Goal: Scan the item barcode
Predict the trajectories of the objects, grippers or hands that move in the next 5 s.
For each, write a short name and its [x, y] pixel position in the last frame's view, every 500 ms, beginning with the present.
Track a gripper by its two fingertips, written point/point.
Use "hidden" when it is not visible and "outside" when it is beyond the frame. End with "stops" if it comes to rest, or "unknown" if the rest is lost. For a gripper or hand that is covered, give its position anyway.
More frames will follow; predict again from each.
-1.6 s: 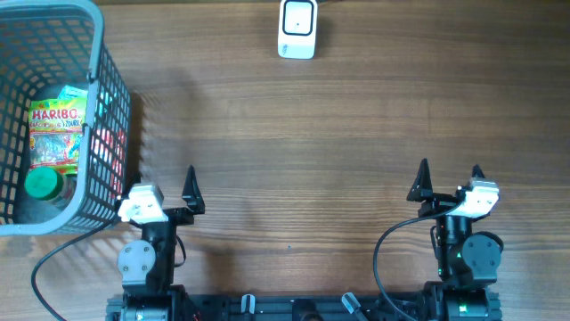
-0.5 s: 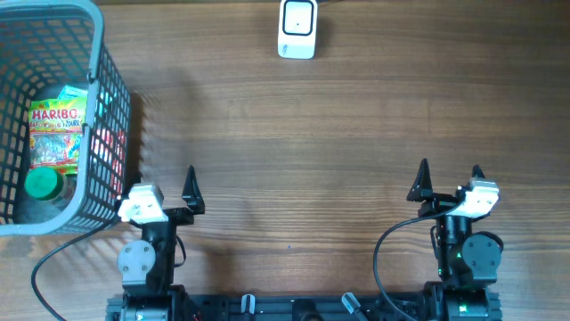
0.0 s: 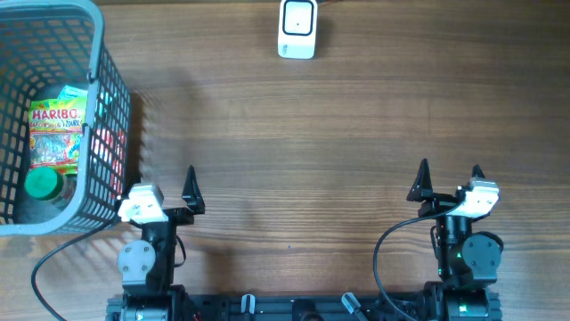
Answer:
robot's left gripper: [142, 172]/[189, 168] [142, 172]/[189, 168] [148, 171]/[195, 169] [147, 166]/[195, 164] [171, 154]/[217, 161] [101, 111]/[157, 94] outside/[38, 107] [12, 152]/[49, 106] [31, 159]/[63, 117] [31, 201]/[54, 156] [48, 214]/[69, 170]

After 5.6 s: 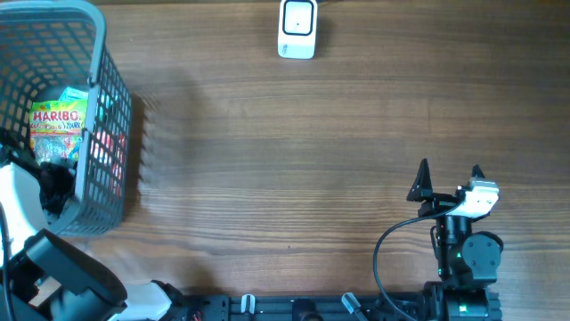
jar with green lid: hidden hidden hidden hidden [57, 195] [57, 195] [56, 193] [55, 188] [41, 173] [45, 136] [82, 78]
robot's left gripper: [61, 222]/[79, 179] [75, 231]/[91, 188] [75, 226]/[88, 188] [76, 218]/[95, 176] [37, 216]/[57, 171] [50, 222]/[68, 180] [45, 203]/[57, 176] [46, 198]/[54, 179] [29, 186]/[37, 164] [29, 145]/[35, 122] [69, 77]/[82, 64]

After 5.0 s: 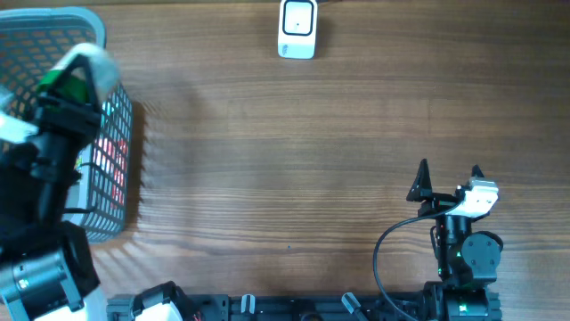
jar with green lid: [82, 78] [233, 98] [285, 144] [276, 146] [267, 148] [265, 148] [265, 148] [265, 148] [265, 148] hidden hidden
green Haribo candy bag: hidden [57, 145] [57, 145] [57, 145] [57, 145] [57, 145] [56, 145] [35, 131] [122, 78] [274, 128] [321, 178]
robot's left gripper: [69, 77]/[82, 64] [230, 84]/[246, 75] [271, 138]/[292, 134] [254, 129]/[297, 129] [46, 98]/[92, 51] [41, 155]/[53, 109] [65, 163]/[76, 126] [56, 144]/[56, 144] [70, 72]/[70, 72] [319, 104]/[319, 104] [322, 129]/[322, 129]

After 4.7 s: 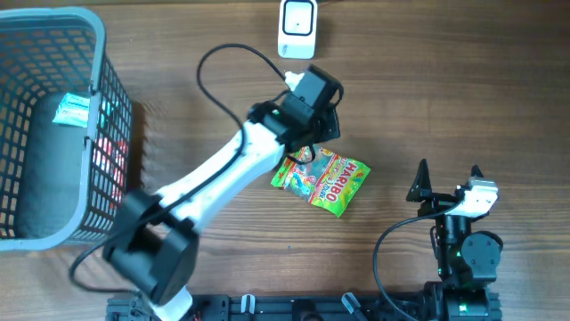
green Haribo candy bag: [321, 178] [321, 178] [321, 179] [337, 168] [316, 167] stops
robot's left gripper: [326, 124]/[326, 124] [312, 141]/[318, 140] [300, 173]/[340, 159] [331, 162]/[332, 162] [312, 130]/[355, 115] [92, 79]/[137, 36] [35, 167]/[42, 115] [86, 172]/[94, 134] [100, 177]/[108, 143] [63, 147]/[70, 123] [215, 58]/[236, 36]

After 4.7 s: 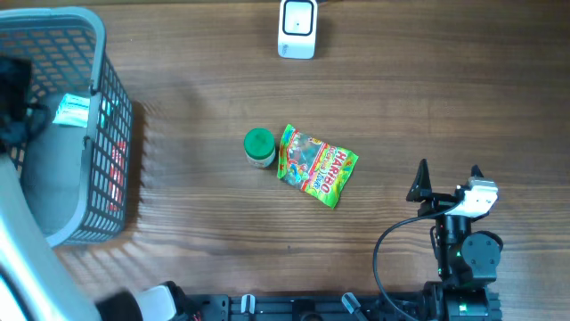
teal wipes packet: [82, 111] [82, 111] [82, 111] [82, 111] [82, 111] [82, 111] [82, 111] hidden [71, 89] [204, 145] [230, 162]
robot's left gripper: [15, 102]/[19, 67] [329, 101]/[356, 91] [345, 149]/[380, 144] [221, 36]/[278, 10] outside/[13, 76] [61, 118]/[78, 76] [84, 128]/[100, 94] [57, 114]/[57, 114] [124, 82]/[124, 82] [224, 163]/[224, 163] [180, 120]/[225, 96]

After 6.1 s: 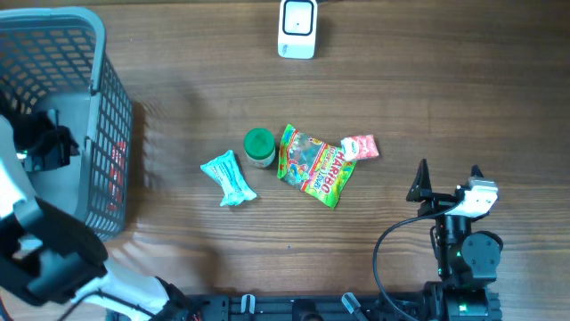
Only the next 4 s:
long red sachet: [117, 176] [117, 176] [117, 176] [117, 176] [117, 176] [118, 177] [106, 187] [94, 197] [93, 197]
robot's left gripper: [79, 150]/[79, 150] [97, 167]/[97, 167] [111, 180]/[111, 180] [111, 178]/[111, 178] [127, 164]/[127, 163] [122, 170]/[124, 167] [97, 194]/[97, 193] [70, 195]/[98, 159] [89, 212]/[117, 178]

